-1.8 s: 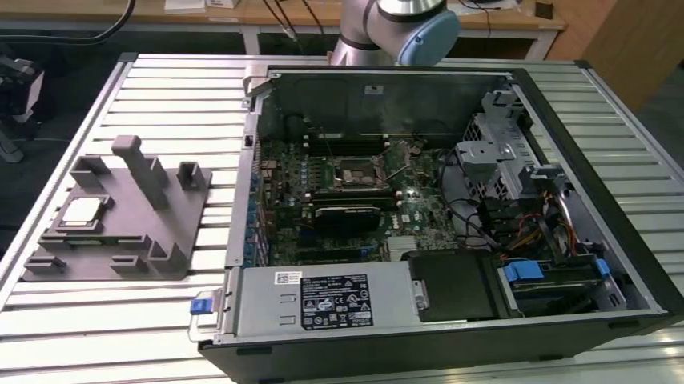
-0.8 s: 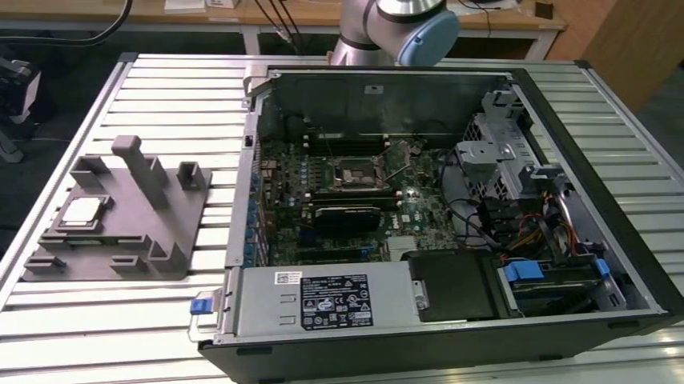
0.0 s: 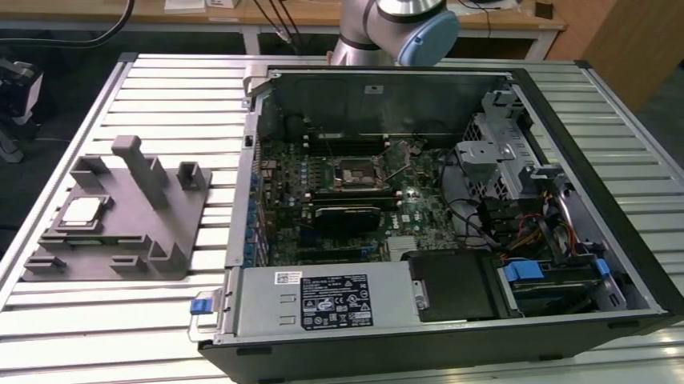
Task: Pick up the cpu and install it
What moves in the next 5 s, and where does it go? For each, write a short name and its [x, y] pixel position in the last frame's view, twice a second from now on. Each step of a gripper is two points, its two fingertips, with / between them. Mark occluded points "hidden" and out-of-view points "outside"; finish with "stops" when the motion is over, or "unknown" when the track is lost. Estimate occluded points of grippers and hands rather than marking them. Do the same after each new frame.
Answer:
gripper: [33, 135]/[32, 135] [37, 139]/[36, 139] [41, 143]/[40, 143] [45, 148]/[44, 148] [48, 152]/[48, 152] [51, 156]/[51, 156] [54, 161]/[54, 161] [56, 164]/[55, 164] [57, 167]/[57, 167] stops

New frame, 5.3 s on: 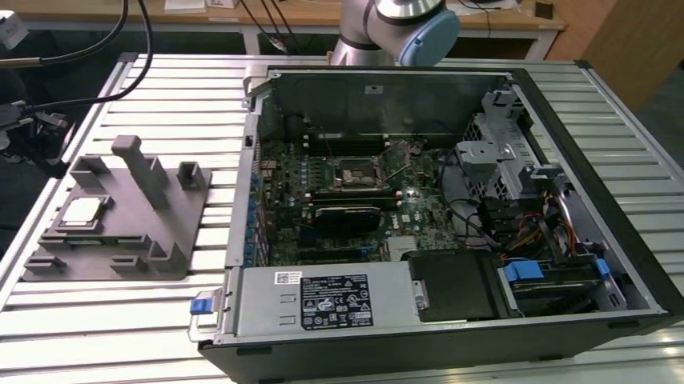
gripper: [61, 172]/[61, 172] [63, 174]/[62, 174] [63, 179]/[63, 179] [65, 185]/[65, 185] [67, 190]/[67, 190] [69, 194]/[69, 194] [71, 198]/[71, 198] [71, 200]/[71, 200] stops

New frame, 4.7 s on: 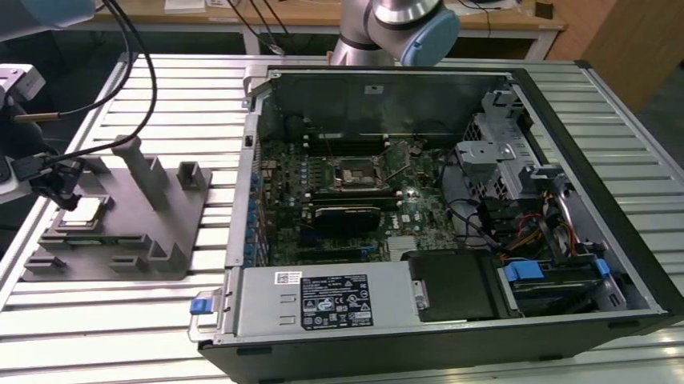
gripper: [73, 203]/[73, 203] [75, 204]/[74, 204] [77, 205]/[76, 205] [79, 206]/[78, 206] [79, 206]/[79, 206] [80, 207]/[80, 207] [80, 207]/[80, 207] [82, 207]/[79, 207] [90, 208]/[71, 207] [95, 207]/[64, 206] [98, 207]/[62, 206]

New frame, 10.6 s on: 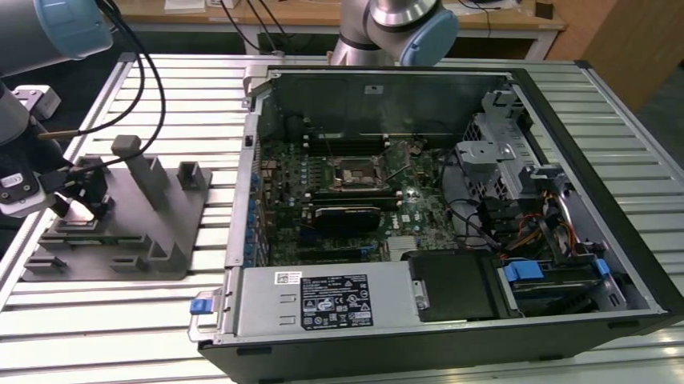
silver square CPU: [82, 210] [81, 210] [81, 209] [78, 207] [75, 203] [70, 198] [65, 193] [60, 187] [55, 182] [49, 176] [44, 170]
gripper: [100, 211]/[70, 212] [100, 211]/[71, 212] [100, 211]/[70, 211] [98, 209]/[68, 209] [94, 205]/[64, 205] [90, 200]/[59, 200] [86, 195]/[55, 195] [82, 190]/[50, 190] [78, 185]/[45, 185] [72, 177]/[39, 177] [67, 170]/[33, 170]

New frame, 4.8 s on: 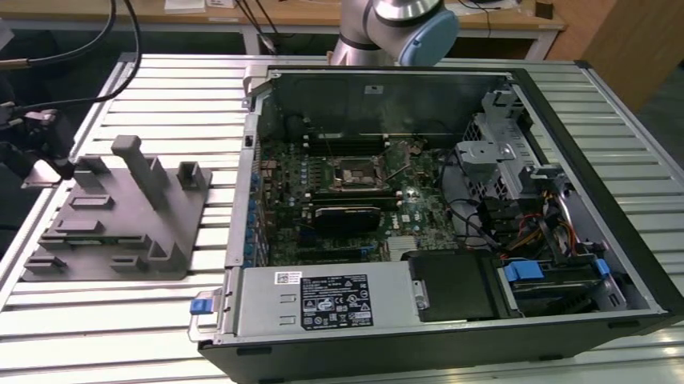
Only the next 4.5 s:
silver square CPU: [46, 173] [41, 166] [35, 160] [30, 153] [24, 145] [17, 137] [10, 127] [5, 120] [2, 113] [0, 109]
gripper: [69, 173]/[35, 173] [63, 165]/[29, 166] [59, 159]/[24, 160] [55, 154]/[20, 155] [50, 147]/[14, 148] [45, 139]/[8, 140] [38, 130]/[0, 132] [30, 120]/outside [25, 113]/outside [25, 112]/outside

